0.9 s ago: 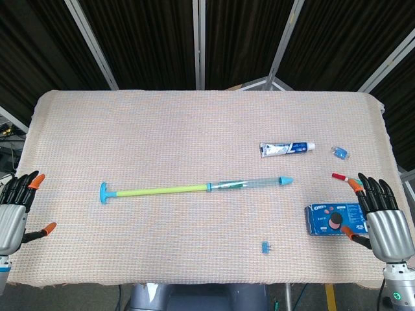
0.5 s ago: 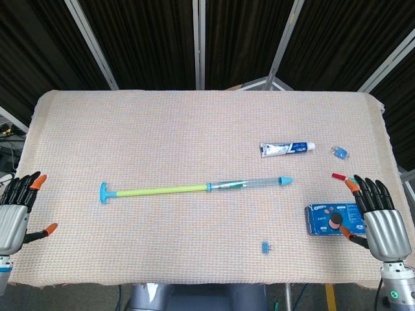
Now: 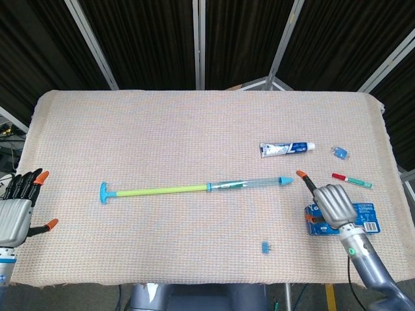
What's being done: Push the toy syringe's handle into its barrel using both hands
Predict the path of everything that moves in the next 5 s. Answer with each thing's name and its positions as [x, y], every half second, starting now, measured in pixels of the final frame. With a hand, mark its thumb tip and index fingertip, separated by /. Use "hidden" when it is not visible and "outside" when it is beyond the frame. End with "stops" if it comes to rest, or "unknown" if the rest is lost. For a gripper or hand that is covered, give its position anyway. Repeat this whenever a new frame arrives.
left robot hand: [57, 220]/[48, 172] [58, 218]/[50, 171] [59, 218]/[51, 171] [60, 218]/[53, 172] [66, 216]/[62, 170] [89, 207]/[91, 175] [112, 200]/[117, 184] [111, 199]/[115, 189] [111, 199]/[115, 189] [111, 197]/[113, 188] [117, 195]/[119, 187]
right robot hand: [306, 216]/[298, 172] [275, 198]/[267, 172] [267, 192]/[261, 173] [262, 189]/[258, 174] [262, 189]/[259, 178] [263, 190]/[261, 180] [262, 192]/[261, 183] [262, 192]/[260, 183] [262, 193]/[260, 184] [261, 193]/[259, 184] [256, 195]/[254, 185]

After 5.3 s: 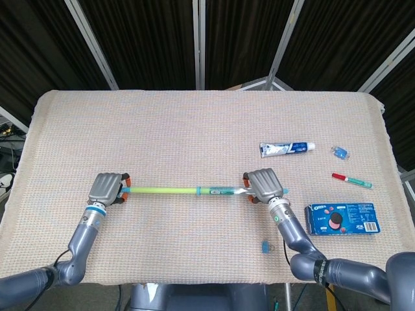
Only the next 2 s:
left robot hand: [126, 194]/[128, 186] [143, 194]/[146, 186] [150, 196]/[153, 183] [137, 198]/[140, 159] [91, 195]/[86, 149]
right robot hand: [250, 196]/[247, 187] [237, 197]/[236, 187] [231, 199]/[227, 185] [243, 201]/[232, 166] [281, 194]/[274, 151]

